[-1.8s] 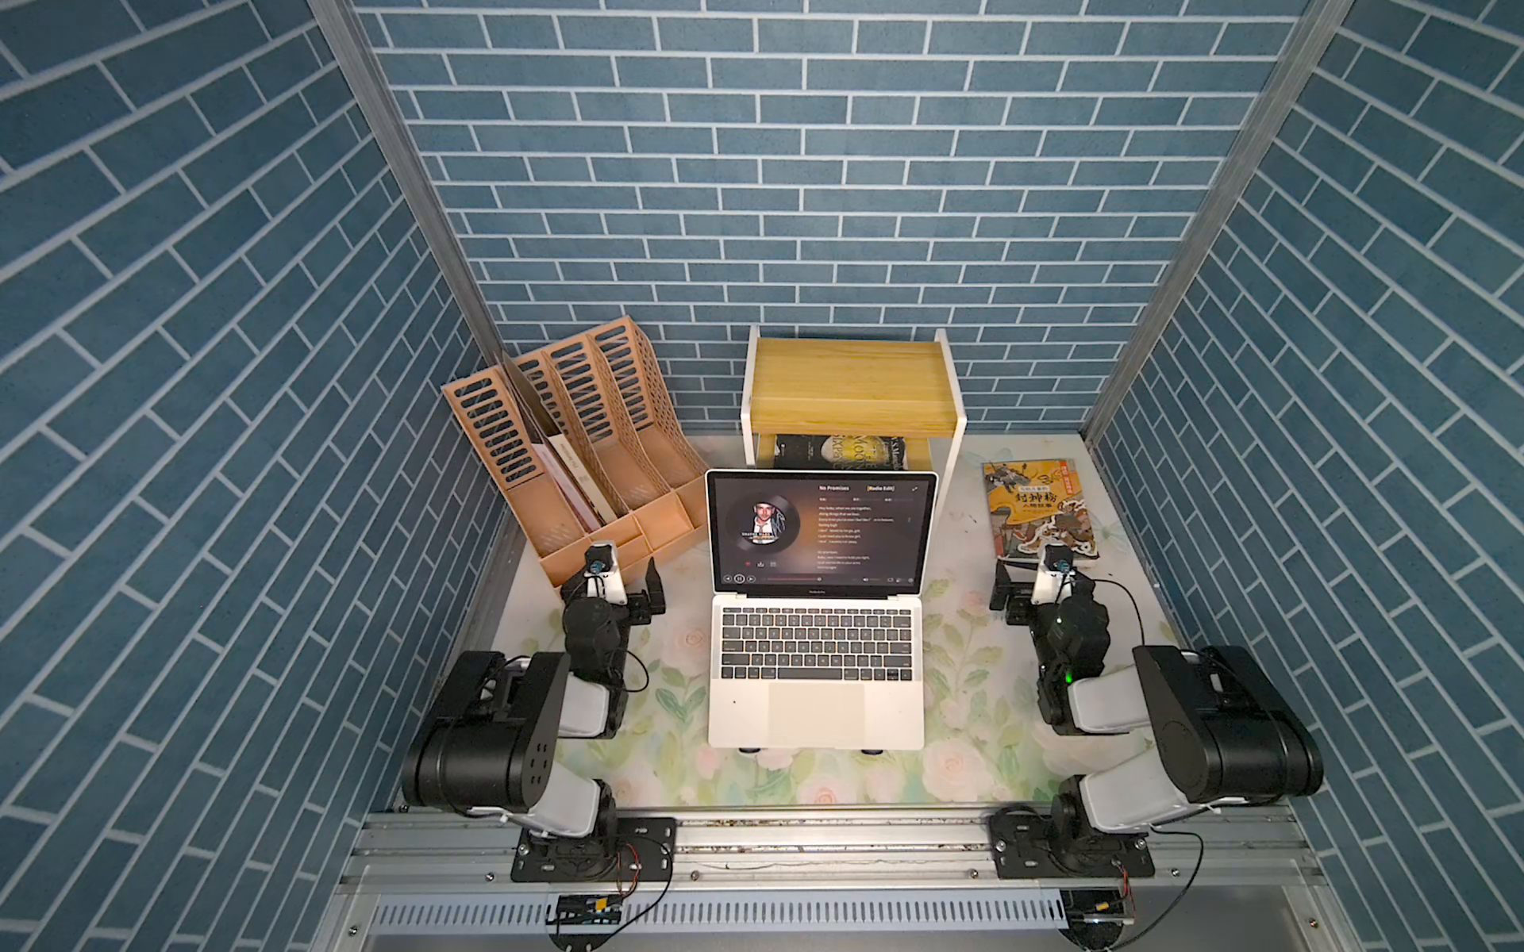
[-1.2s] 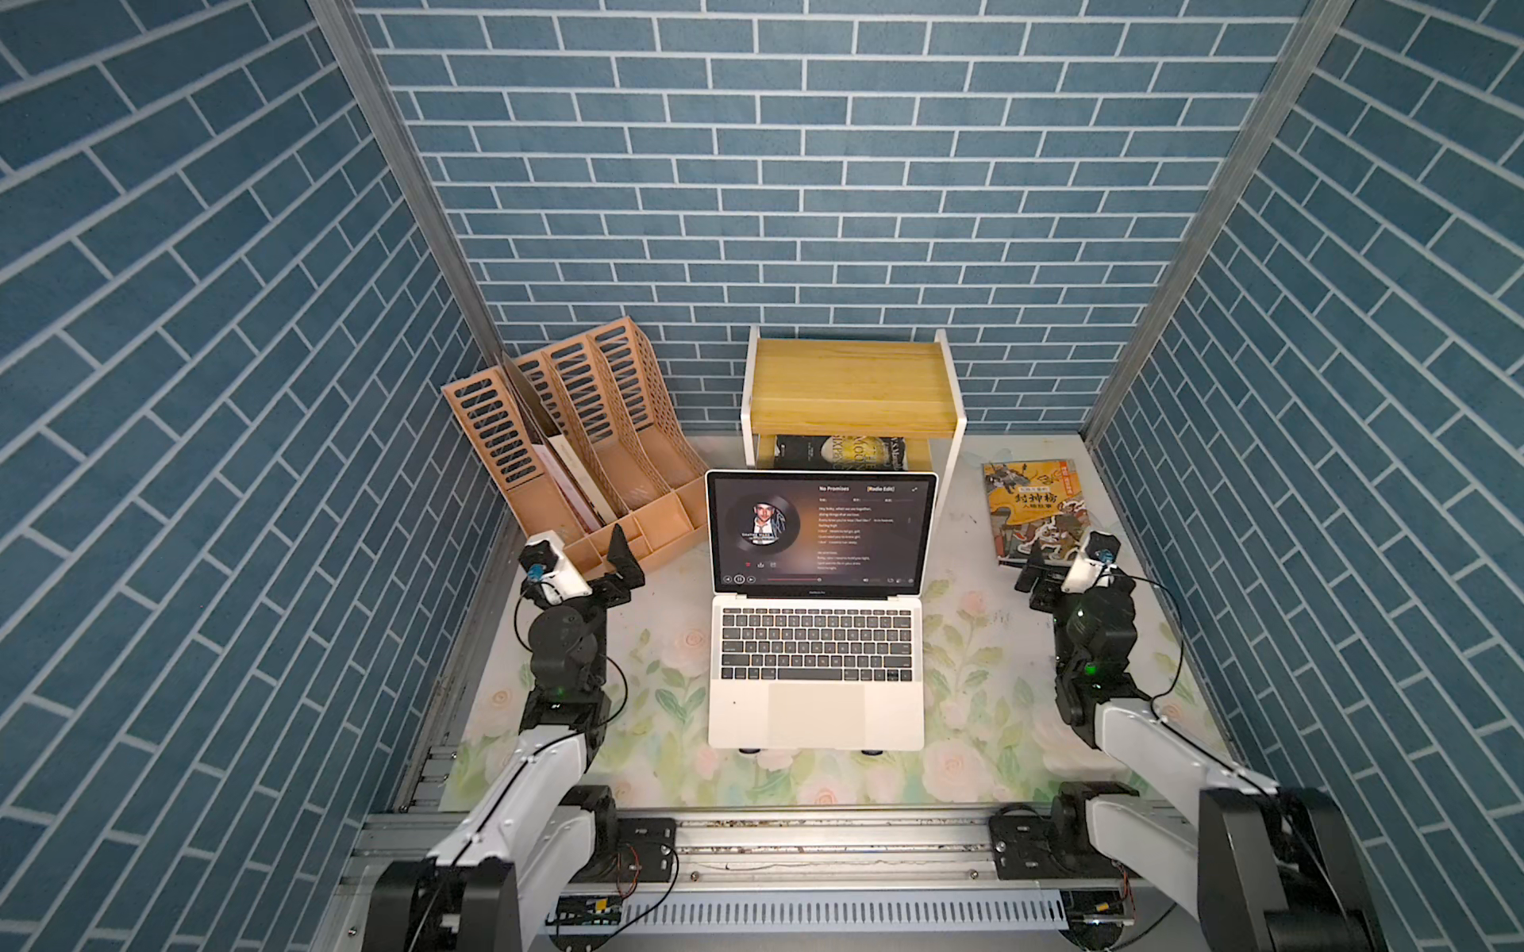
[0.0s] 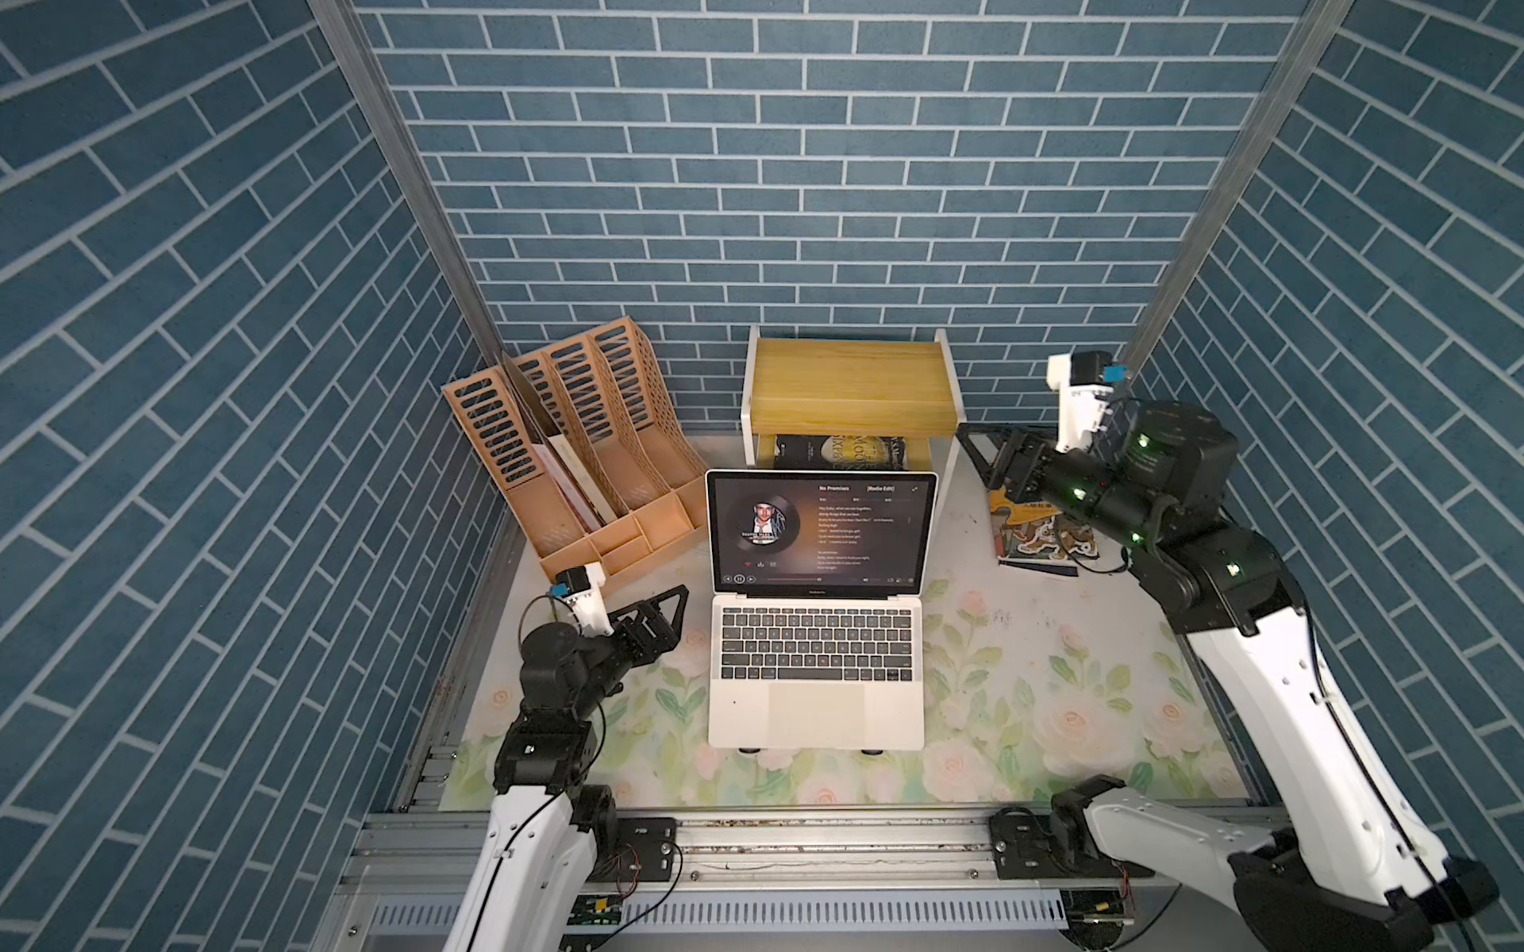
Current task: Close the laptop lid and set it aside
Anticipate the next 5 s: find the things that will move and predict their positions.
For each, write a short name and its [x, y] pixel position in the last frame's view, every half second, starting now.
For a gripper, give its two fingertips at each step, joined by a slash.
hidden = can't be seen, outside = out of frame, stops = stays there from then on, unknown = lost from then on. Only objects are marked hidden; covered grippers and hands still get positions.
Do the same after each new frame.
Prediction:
silver laptop: [819, 609] [819, 609] [819, 609] [819, 609] [819, 610] [819, 611] [819, 612] [818, 619] [817, 626] [817, 659] [814, 669]
robot's left gripper: [646, 603]/[685, 589] [651, 610]/[689, 595] [658, 618]/[696, 605] [684, 634]/[727, 626] [677, 631]/[723, 623] [671, 635]/[718, 625] [657, 636]/[706, 622] [637, 636]/[688, 614] [605, 633]/[656, 600] [591, 631]/[642, 594] [575, 634]/[624, 592]
robot's right gripper: [960, 428]/[990, 429] [916, 445]/[935, 446] [916, 444]/[935, 445] [898, 451]/[915, 451] [889, 455]/[905, 453] [885, 462]/[898, 460] [879, 469]/[890, 466] [882, 485]/[893, 483] [881, 503]/[892, 501] [867, 554]/[878, 551] [864, 634]/[875, 628]

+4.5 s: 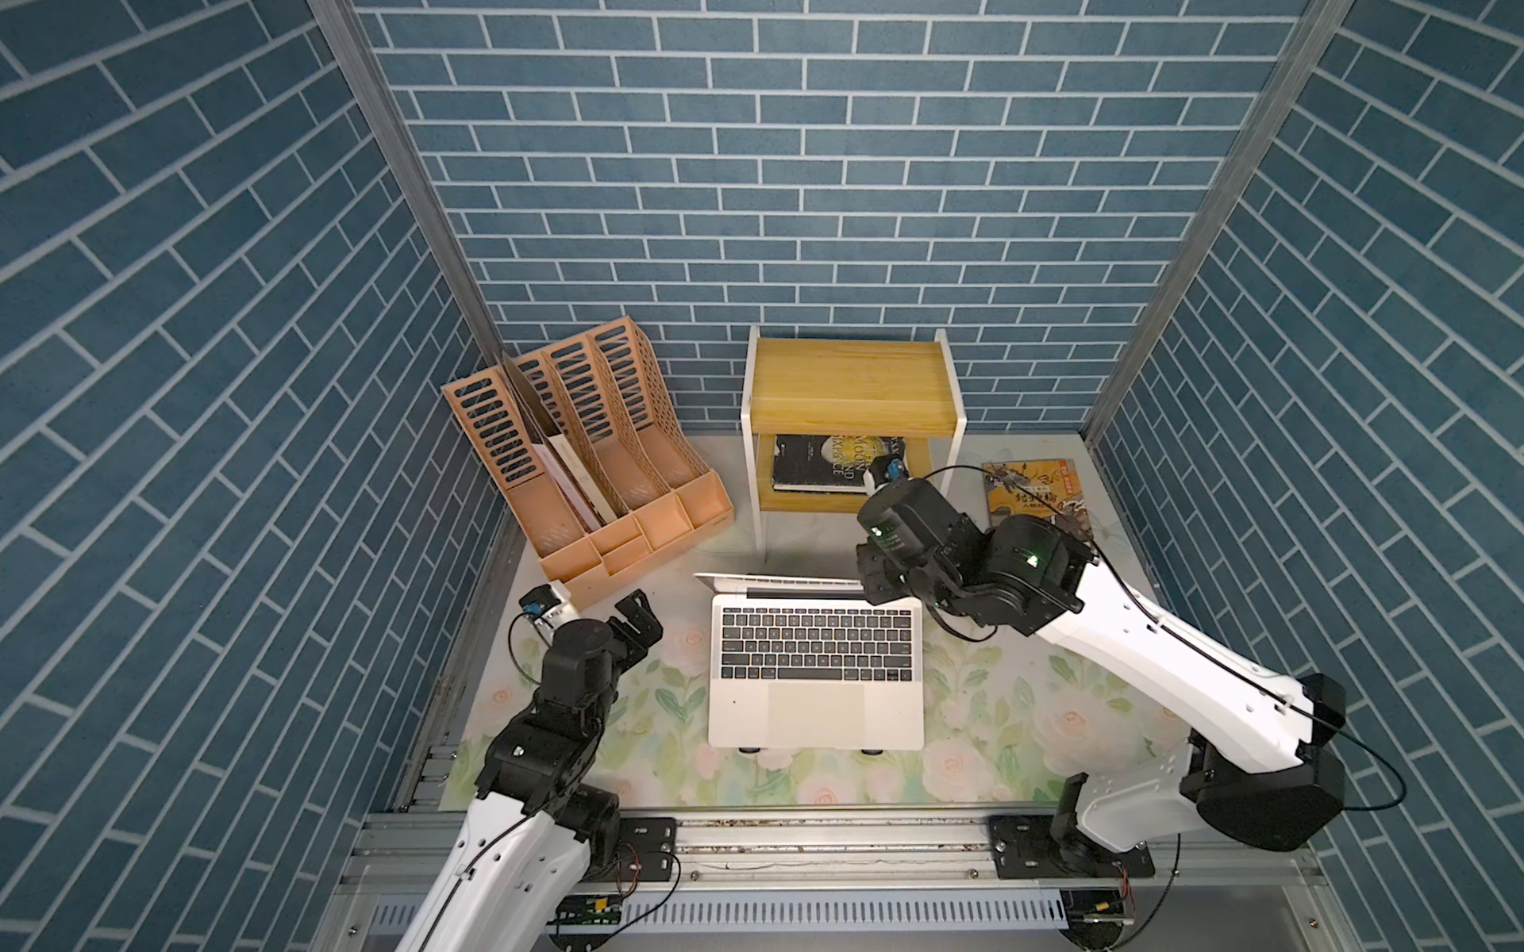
robot's left gripper: [591, 631]/[642, 594] [575, 634]/[624, 592] [620, 618]/[668, 592] [656, 627]/[702, 609] [661, 632]/[706, 616] [678, 648]/[721, 635] [703, 666]/[742, 654] [711, 671]/[745, 654] [708, 671]/[743, 652] [700, 679]/[737, 655] [696, 679]/[733, 654]
robot's right gripper: [867, 553]/[878, 550] [864, 634]/[875, 628] [860, 670]/[871, 664] [863, 683]/[875, 678] [874, 663]/[910, 653] [891, 671]/[936, 665] [880, 698]/[910, 692] [888, 701]/[907, 696] [884, 691]/[898, 687] [880, 687]/[890, 683] [875, 681]/[882, 678]

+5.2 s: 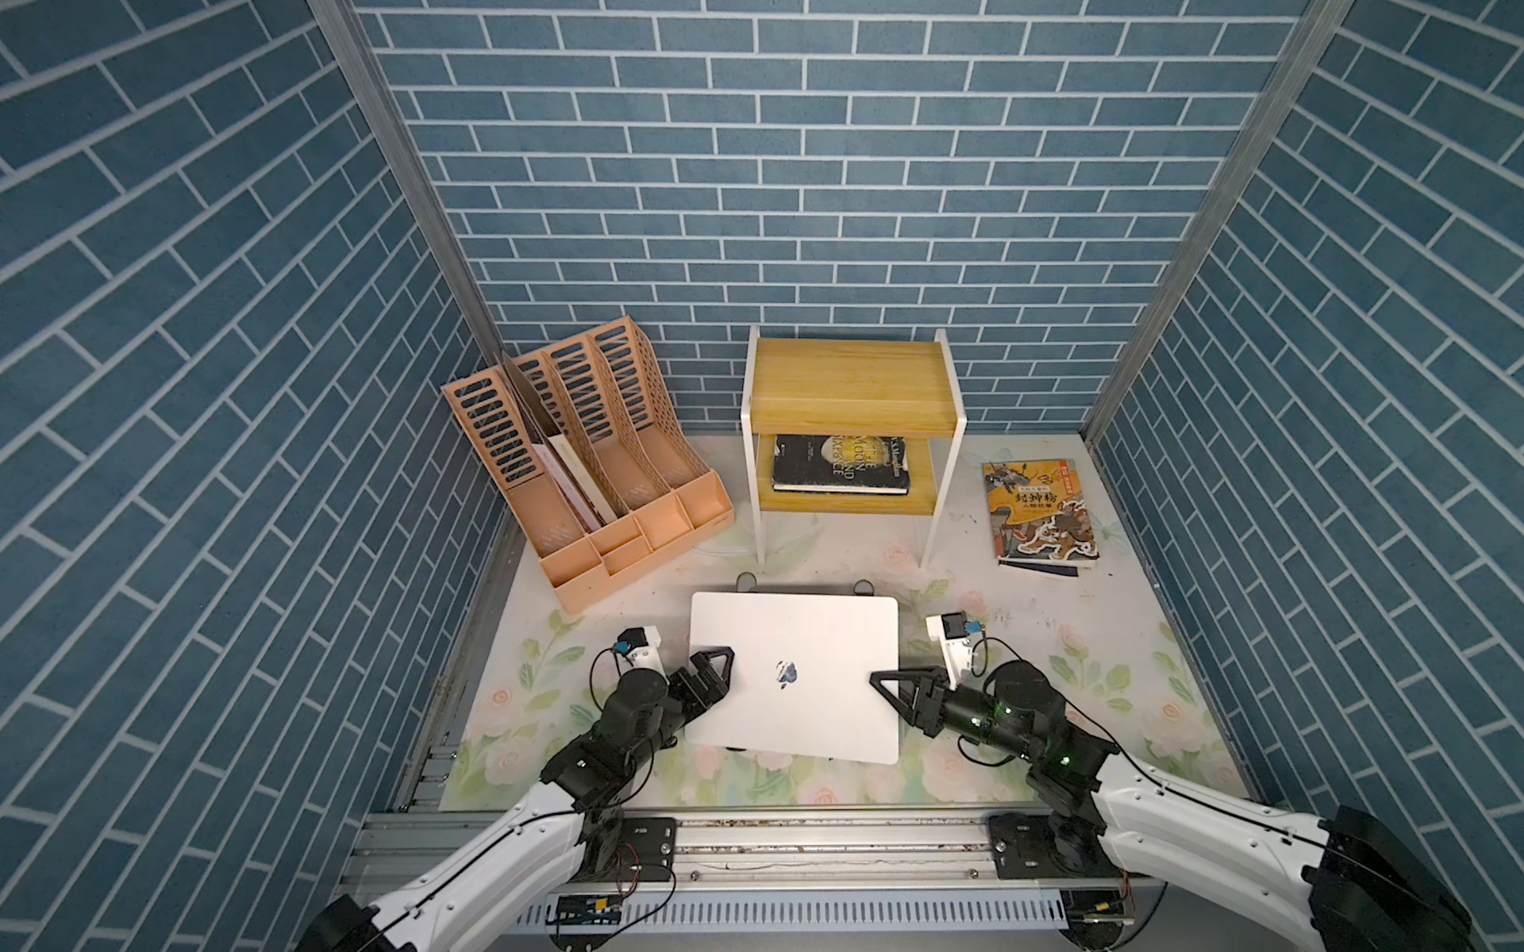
silver laptop: [793, 676] [790, 679] [790, 679] [798, 664] [813, 621] [841, 562] [874, 490] [905, 436] [891, 398] [871, 392] [854, 388]
robot's left gripper: [695, 679]/[732, 653] [694, 678]/[730, 652] [681, 652]/[720, 627] [642, 619]/[686, 593] [612, 615]/[658, 588] [606, 605]/[651, 578] [627, 598]/[670, 572] stops
robot's right gripper: [871, 679]/[878, 676] [857, 677]/[862, 674] [857, 677]/[860, 675] [871, 656]/[873, 655] [903, 625]/[903, 624] [948, 579]/[946, 578] [968, 518]/[967, 521] [970, 480]/[968, 485] [934, 446]/[931, 453] [911, 430]/[910, 437] [875, 415]/[872, 427]

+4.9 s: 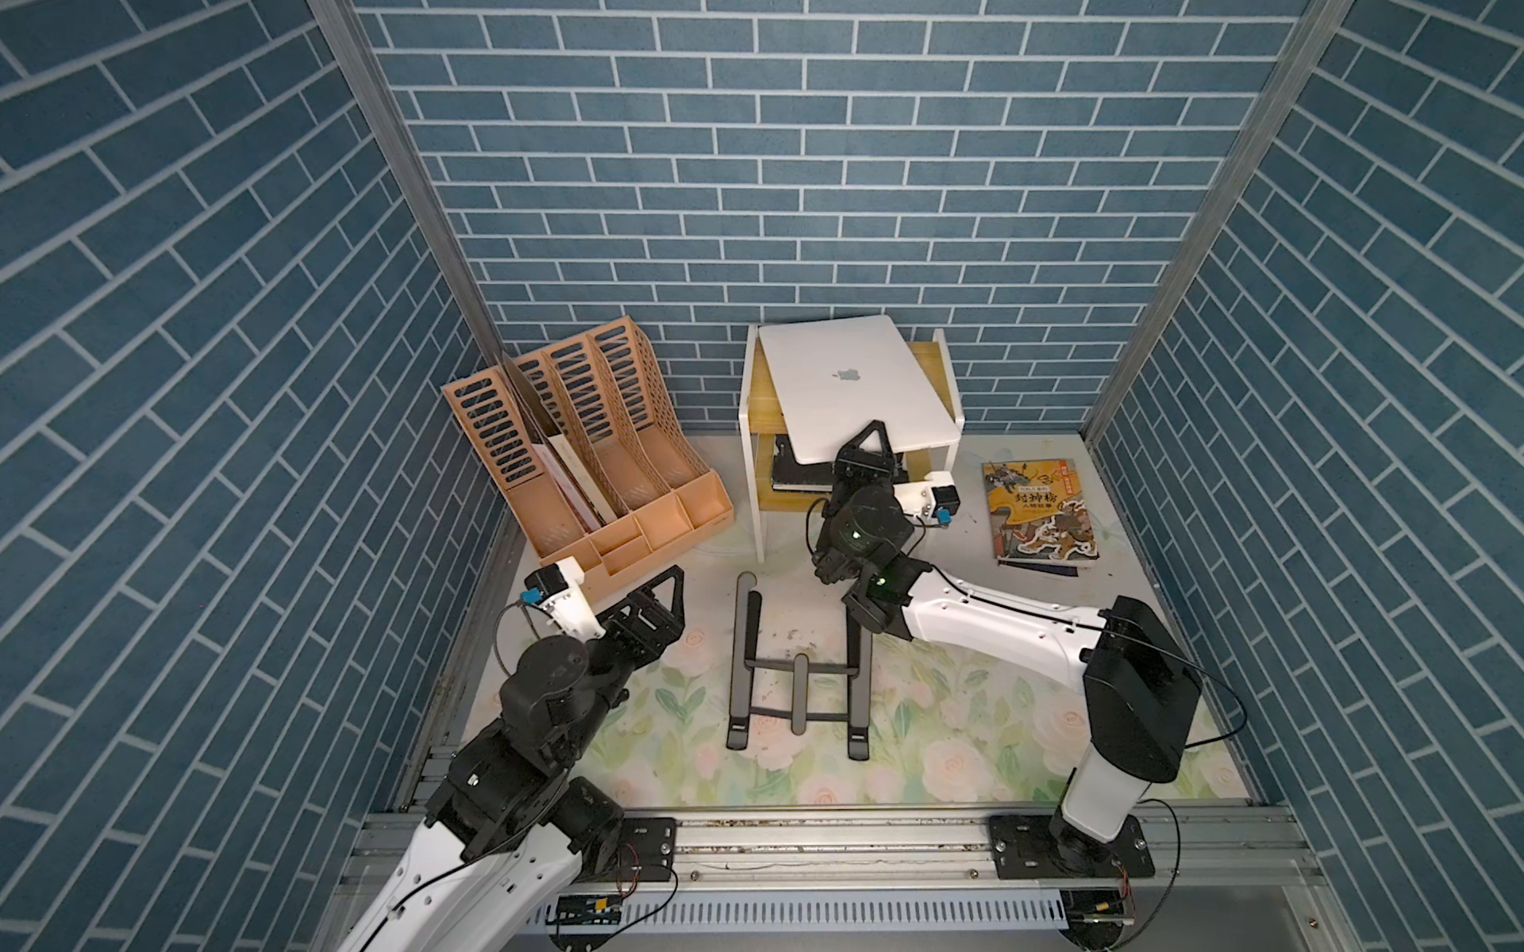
robot's left gripper: [638, 596]/[680, 570] [632, 596]/[673, 569] [632, 598]/[674, 571] [632, 598]/[674, 571] [634, 587]/[679, 565] [637, 570]/[692, 552] [615, 573]/[679, 553] [570, 579]/[636, 552] [563, 594]/[625, 569] [556, 578]/[617, 552] [561, 578]/[623, 560]
robot's right gripper: [878, 422]/[876, 432] [866, 411]/[860, 432] [863, 414]/[855, 447] [870, 415]/[867, 461] [905, 456]/[910, 499] [996, 538]/[1028, 558] [1017, 567]/[1090, 586] [1040, 546]/[1115, 567] [1056, 554]/[1125, 576] [1032, 559]/[1098, 574] [1018, 553]/[1082, 563]

